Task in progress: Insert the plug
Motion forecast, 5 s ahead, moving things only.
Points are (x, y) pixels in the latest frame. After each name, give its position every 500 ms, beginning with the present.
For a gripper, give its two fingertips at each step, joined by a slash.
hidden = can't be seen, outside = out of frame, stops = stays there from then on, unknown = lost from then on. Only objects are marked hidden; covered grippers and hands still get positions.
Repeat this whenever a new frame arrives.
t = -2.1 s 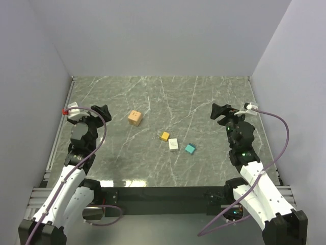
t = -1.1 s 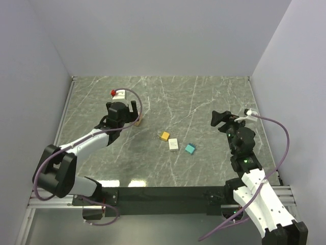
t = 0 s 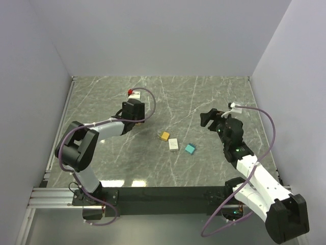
tan cube socket: (137, 119) (144, 121) (148, 126) (149, 130) (149, 130) (149, 130) (149, 130) (149, 130) hidden hidden (149, 130)
white plug: (173, 145) (173, 145) (173, 145) (173, 145) (173, 145) (172, 136) (169, 117) (166, 118) (166, 119) (165, 120) (163, 124)
robot's left gripper: (131, 115)/(141, 116) (138, 116)/(148, 118) (144, 120)/(154, 123) (138, 122)/(153, 125) (135, 120)/(150, 122) (135, 118)/(150, 121) (146, 123)/(159, 130) (156, 121)/(168, 129) (163, 120)/(170, 124) (166, 122)/(170, 124) (163, 126)/(166, 129)
robot's right gripper: (201, 113)/(214, 116) (184, 119)/(197, 119) (172, 132)/(185, 130) (167, 139)/(179, 136) (169, 142)/(177, 140) (167, 134)/(176, 132) (164, 114)/(173, 113) (162, 115)/(170, 115) (161, 117)/(169, 116) (162, 117)/(170, 116) (167, 120)/(181, 115)

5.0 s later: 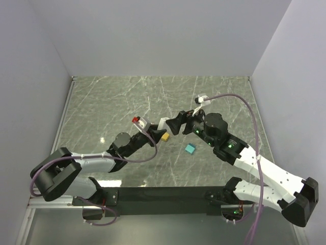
white plug: (163, 125) (162, 128) (161, 132) (162, 131) (172, 114) hidden hidden hidden hidden hidden hidden
robot's left gripper: (163, 126)/(166, 129) (163, 129)/(166, 133) (162, 132)/(165, 136) (159, 128)/(166, 138) (146, 123)/(159, 133) (137, 118)/(150, 125) (130, 123)/(143, 126) (122, 128)/(136, 126) stops
robot's right gripper: (167, 120)/(180, 116) (161, 126)/(174, 120) (159, 132)/(168, 126) (160, 130)/(167, 127) (171, 112)/(178, 110) (164, 115)/(170, 111) (149, 119)/(153, 112) (146, 122)/(151, 115) stops

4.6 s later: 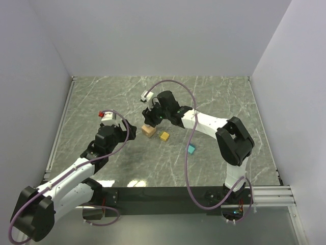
tan cube socket: (148, 131) (148, 131) (148, 131) (148, 131) (148, 131) (147, 131) (146, 131) (144, 131) (142, 131) (141, 132) (140, 133)
robot's right gripper: (145, 122)/(150, 115) (146, 124)/(150, 117) (145, 125)/(150, 117) (143, 124)/(148, 117) (144, 125)/(149, 118) (144, 125)/(150, 118) (143, 125)/(149, 119) (140, 127)/(146, 120) (138, 127)/(144, 121) (135, 128)/(142, 122) (132, 128)/(139, 122)

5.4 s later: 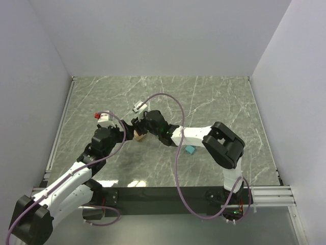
yellow plug: hidden (165, 136) hidden (172, 140) (172, 141) (172, 141) (168, 139) (165, 139) (162, 140) (159, 140) (155, 139)
robot's left gripper: (119, 128)/(133, 126) (118, 128)/(133, 126) (118, 127)/(133, 126) (121, 126)/(135, 125) (126, 129)/(140, 129) (127, 127)/(142, 128) (128, 127)/(142, 128) (129, 127)/(144, 128) (131, 126)/(145, 127) (135, 125)/(143, 126) (138, 124)/(142, 125)
robot's right gripper: (134, 128)/(140, 121) (136, 132)/(145, 123) (145, 145)/(155, 134) (158, 137)/(169, 127) (164, 141)/(175, 133) (166, 142)/(176, 135) (166, 141)/(172, 136) (165, 142)/(171, 137) (161, 144)/(167, 138) (155, 142)/(161, 136) (154, 142)/(159, 136)

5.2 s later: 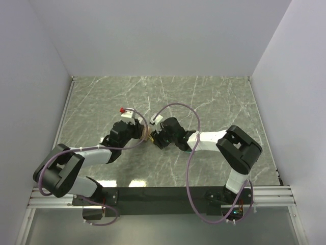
tan cube socket: (144, 133) (148, 132) (151, 131) (151, 131) (151, 131) (152, 131) (152, 131) (152, 131) stops
yellow plug: (153, 139) (157, 137) (159, 135) (160, 135) (160, 134) (160, 134) (160, 134) (160, 133) (159, 132) (159, 130) (159, 129)
robot's left gripper: (139, 125)/(144, 125) (145, 123)/(150, 125) (146, 123)/(151, 125) (147, 123)/(151, 125) (147, 124)/(152, 125) (148, 123)/(152, 125) (148, 123)/(152, 125) (149, 123)/(153, 125) stops
robot's right gripper: (154, 143)/(159, 137) (157, 142)/(162, 137) (161, 140)/(167, 135) (161, 139)/(167, 133) (161, 139)/(166, 134) (161, 138)/(166, 133) (160, 138)/(166, 132) stops

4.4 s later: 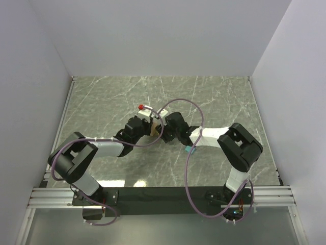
tan cube socket: (152, 129) (152, 128) (153, 128) (153, 127) (154, 126) (154, 125) (154, 125) (154, 124) (154, 123) (153, 121) (150, 117)
yellow plug: (159, 131) (159, 129) (159, 128) (159, 127) (159, 126) (159, 125) (160, 124) (160, 123) (160, 123) (159, 122) (157, 119)
robot's left gripper: (149, 121)/(153, 123) (149, 121)/(153, 123) (150, 120)/(154, 122) (151, 119)/(155, 121) (151, 118)/(155, 120) (152, 118)/(156, 120) (153, 117)/(156, 119) (152, 117)/(156, 119) (152, 116)/(156, 118) (147, 121)/(160, 128) (148, 130)/(160, 138)
robot's right gripper: (160, 136)/(165, 131) (159, 136)/(165, 130) (160, 134)/(166, 129) (161, 133)/(166, 128) (161, 133)/(166, 127) (161, 131)/(166, 126) (161, 130)/(166, 124) (161, 129)/(165, 123) (160, 128)/(165, 123) (160, 128)/(165, 122) (157, 121)/(162, 116)

